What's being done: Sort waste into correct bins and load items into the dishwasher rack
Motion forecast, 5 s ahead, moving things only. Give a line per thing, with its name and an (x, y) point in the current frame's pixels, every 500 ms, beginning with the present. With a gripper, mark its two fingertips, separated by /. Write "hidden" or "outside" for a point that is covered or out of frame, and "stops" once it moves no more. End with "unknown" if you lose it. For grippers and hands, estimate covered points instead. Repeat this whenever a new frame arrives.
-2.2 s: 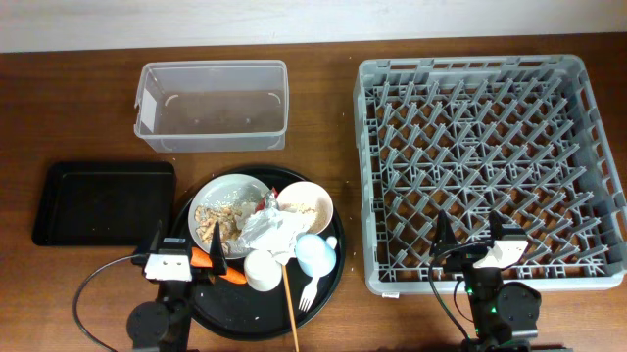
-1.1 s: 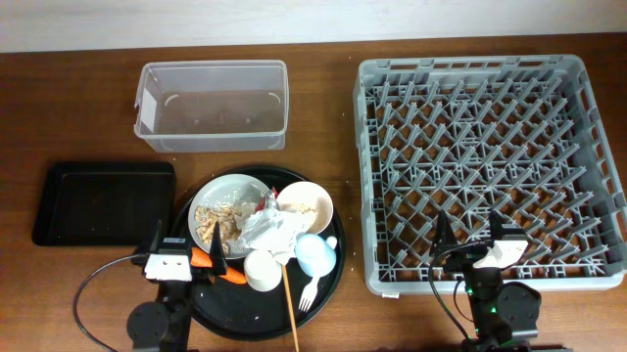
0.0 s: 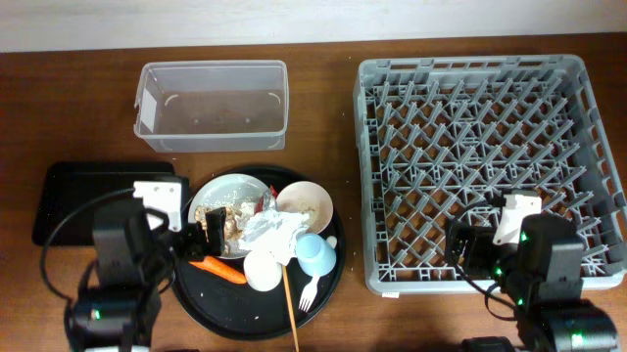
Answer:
large crumpled white napkin: (273, 232) (277, 232) (278, 172) (260, 146) (241, 120) (243, 119) (244, 117) (245, 117) (244, 119) (240, 117) (238, 117)
small crumpled white tissue: (249, 213) hidden (247, 217) hidden hidden hidden (249, 217) (251, 215) (255, 212) (257, 212) (252, 184)
red foil wrapper: (266, 210) (266, 210) (264, 217) (264, 217) (264, 217) (264, 216) (264, 215) (261, 180) (256, 122) (254, 104) (254, 104)
robot's left gripper: (171, 208)/(223, 211) (231, 226)/(276, 238) (262, 189)/(262, 189) (217, 104)/(236, 105) (268, 208)/(291, 213) (283, 216)/(283, 216) (220, 110)/(240, 107) (246, 212)/(274, 215) (234, 116)/(234, 116) (226, 189)/(254, 188) (257, 216)/(259, 216)
robot's right gripper: (447, 222)/(500, 227) (456, 234)/(509, 247) stops

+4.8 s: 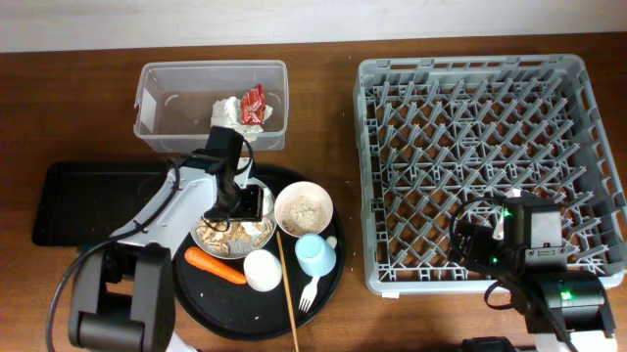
small crumpled white tissue: (258, 212) (243, 143) (250, 123) stops
light blue cup: (315, 254) (315, 254) (315, 254) (315, 254) (315, 254) (315, 254) (315, 254) (598, 214) (560, 229) stops
wooden chopstick: (288, 292) (288, 292) (288, 292) (288, 292) (288, 292) (288, 292) (288, 292) (288, 292) (288, 292) (288, 292) (301, 290)
robot's left gripper: (235, 215)/(262, 215) (249, 172)/(249, 172) (205, 125)/(249, 122) (145, 245)/(194, 220) (132, 245)/(178, 214) stops
robot's right gripper: (456, 234)/(509, 247) (456, 234)/(509, 247) (456, 233)/(509, 247) (380, 243)/(428, 230) (293, 265)/(332, 234) (290, 262)/(327, 234) (300, 255)/(324, 238) (601, 191)/outside (557, 199)/(597, 236) (296, 237)/(332, 209) (250, 276)/(273, 251)

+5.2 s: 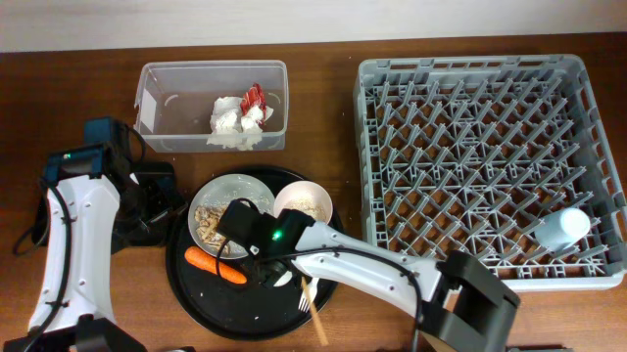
white cup: (275, 269) (549, 147) (587, 171) (579, 177) stops
pink bowl: (304, 208) (304, 208) (304, 208) (304, 208) (304, 208) hidden hidden (284, 194) (194, 188) (145, 181) (145, 179)
orange carrot: (215, 265) (215, 265) (215, 265) (215, 265) (215, 265) hidden (209, 279) stops
rice leftovers: (305, 214) (305, 214) (305, 214) (305, 214) (305, 214) hidden hidden hidden (131, 196) (140, 206) (146, 213)
robot's left gripper: (132, 243)/(179, 212) (132, 242)/(179, 212) (132, 241)/(178, 211) (132, 241)/(178, 211) (281, 204)/(326, 219) (312, 233)/(324, 239) (318, 232)/(323, 234) (324, 219)/(324, 219) (213, 171)/(213, 171) (162, 168)/(162, 168) (142, 169)/(142, 169)
robot's right gripper: (259, 271)/(279, 250) (545, 127)/(577, 141) (588, 149)/(613, 165) (499, 144)/(548, 162) (442, 232)/(489, 243) stops

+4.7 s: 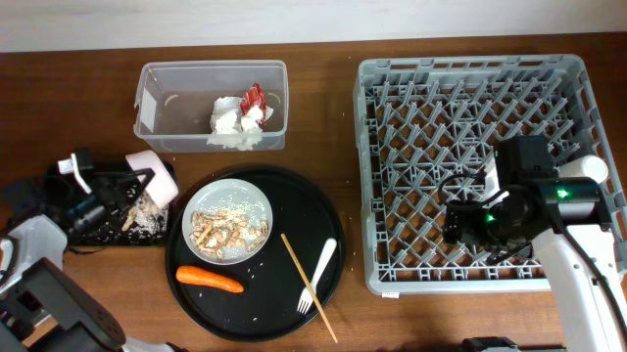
pink bowl: (152, 178) (140, 180) (169, 176) (285, 192) (305, 225) (312, 238) (314, 227) (337, 178) (421, 146) (505, 114) (572, 90)
robot's left gripper: (154, 172)/(154, 172) (129, 173)/(129, 173) (127, 172)/(127, 172) (307, 198)/(307, 198) (302, 218)/(323, 225) (193, 218)/(227, 208) stops
robot's right gripper: (445, 232)/(492, 243) (445, 232)/(492, 243) (445, 232)/(492, 243) (445, 232)/(493, 243) (444, 234)/(492, 245) (310, 232)/(348, 212) (338, 234)/(345, 231) (397, 101)/(398, 101) outside (595, 93)/(595, 93) (555, 87)/(568, 87)

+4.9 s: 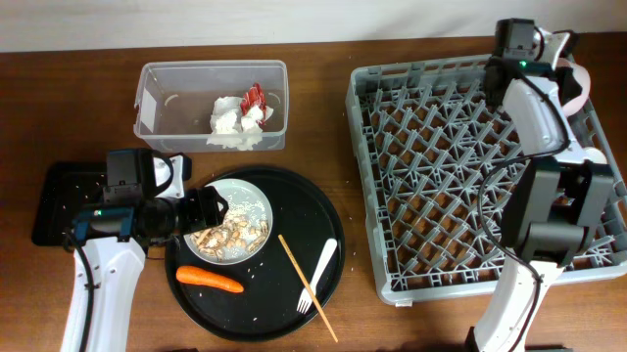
pink bowl: (572, 88) (571, 99) (570, 105) (566, 102) (546, 103) (515, 111) hidden (509, 119) (510, 116) (494, 112) (470, 110)
robot's right gripper: (575, 91)/(579, 91) (523, 92)/(541, 93) (595, 127)/(608, 139) (618, 107)/(619, 107) (545, 108)/(547, 108) (484, 119)/(510, 111) (509, 113)/(520, 115) (488, 105)/(498, 105) (496, 99)/(516, 98) (498, 77)/(512, 78) (515, 194)/(539, 206)

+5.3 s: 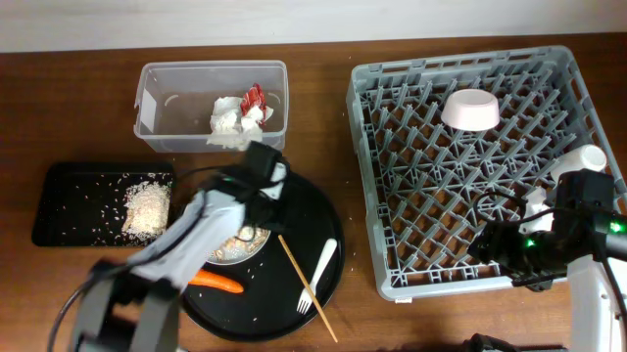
grey plate: (227, 221) (224, 218) (217, 210) (208, 200) (166, 191) (144, 181) (131, 168) (165, 172) (226, 186) (261, 226) (263, 226)
brown food scraps: (226, 232) (224, 229) (216, 221) (207, 210) (163, 206) (133, 206) (121, 204) (120, 206) (120, 207) (120, 207) hidden
robot's left gripper: (258, 211)/(289, 217) (273, 218)/(273, 218) (266, 215)/(266, 215) (256, 206)/(256, 206) (203, 176)/(203, 176) (164, 158)/(164, 158) (130, 146)/(130, 146) (126, 155)/(126, 155) (234, 178)/(234, 178) (301, 235)/(301, 235) (186, 220)/(227, 215)
robot's right gripper: (469, 250)/(499, 268) (467, 251)/(497, 269) (466, 252)/(496, 270) (466, 252)/(496, 270) (467, 252)/(496, 270) (467, 252)/(496, 270) (467, 252)/(496, 270) (467, 252)/(496, 270) (465, 251)/(498, 271) (456, 243)/(498, 269) (416, 229)/(464, 232)

